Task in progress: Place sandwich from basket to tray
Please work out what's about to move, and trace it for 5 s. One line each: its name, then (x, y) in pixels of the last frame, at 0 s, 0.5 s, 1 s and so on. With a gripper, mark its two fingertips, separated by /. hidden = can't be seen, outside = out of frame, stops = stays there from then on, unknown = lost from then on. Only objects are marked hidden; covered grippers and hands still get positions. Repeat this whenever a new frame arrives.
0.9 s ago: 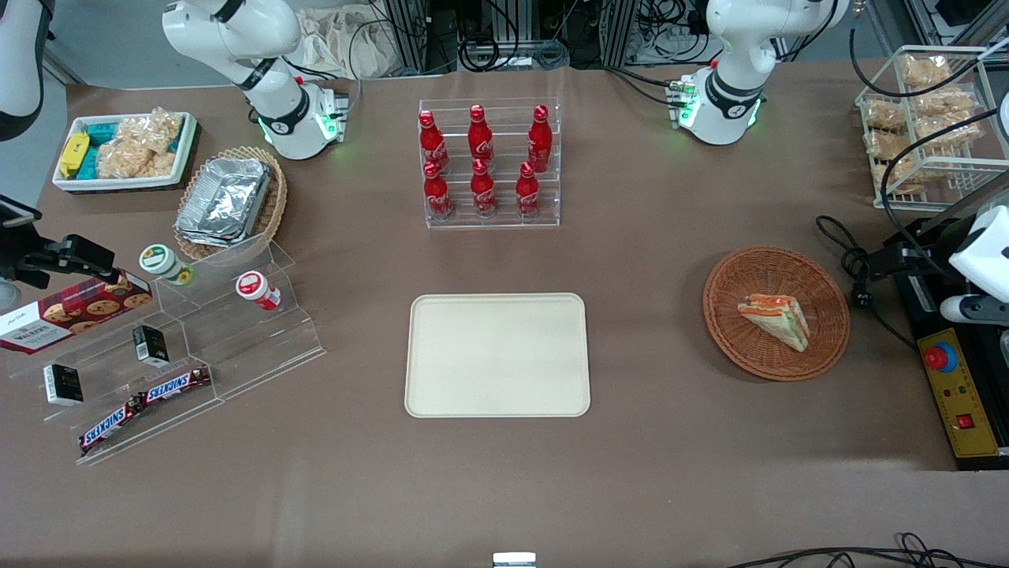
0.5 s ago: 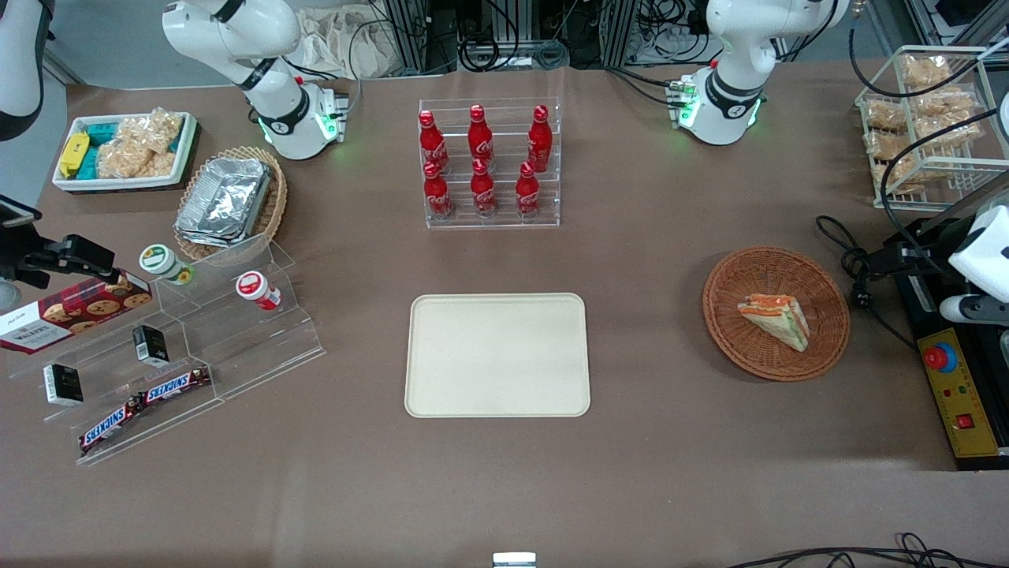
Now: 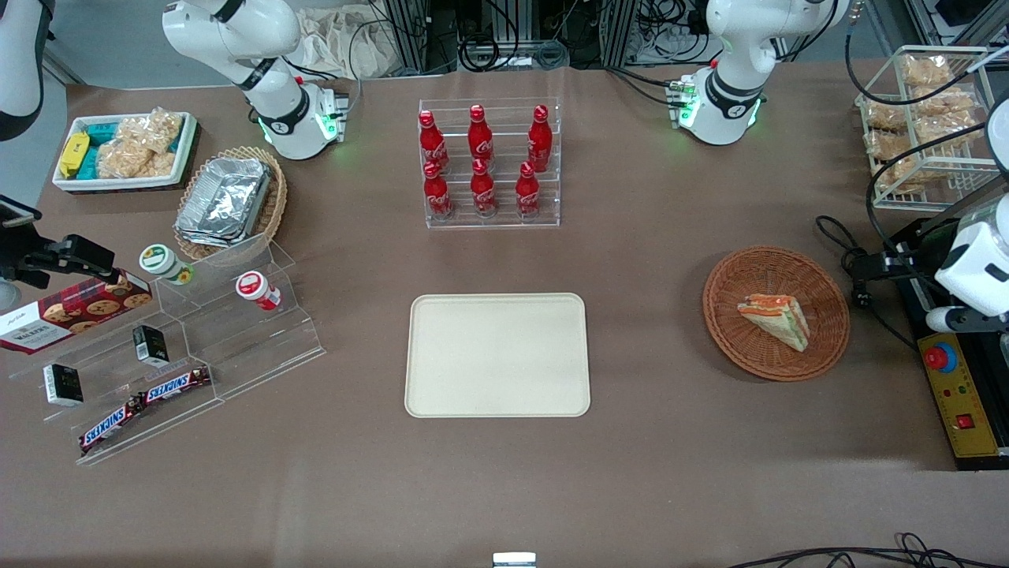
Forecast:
triangular sandwich: (776, 319) (776, 319) (776, 319) (776, 319) (776, 319) (776, 319) (776, 319) (755, 320) (706, 325) (657, 329) (629, 331)
gripper: (855, 286)/(916, 283) (841, 310)/(882, 278) (828, 344)/(839, 300) (803, 346)/(804, 303) (792, 339)/(794, 298) (795, 338)/(797, 296) (786, 332)/(790, 299) (791, 328)/(793, 314) (817, 325)/(819, 315) (708, 299)/(718, 293) (594, 352)/(603, 350)

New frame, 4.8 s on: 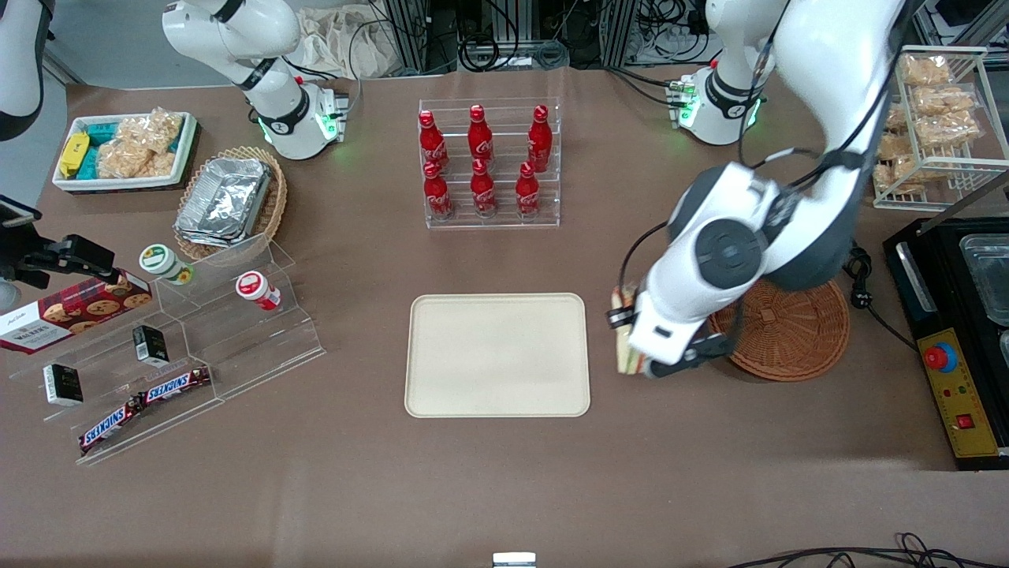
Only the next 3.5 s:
triangular sandwich: (629, 331) hidden hidden hidden (563, 360) stops
gripper: (631, 327)/(640, 324) (569, 357)/(577, 355) (556, 353)/(576, 348) (564, 365)/(609, 354) (642, 355)/(691, 337) (695, 299)/(744, 285) (762, 270)/(816, 260) unknown

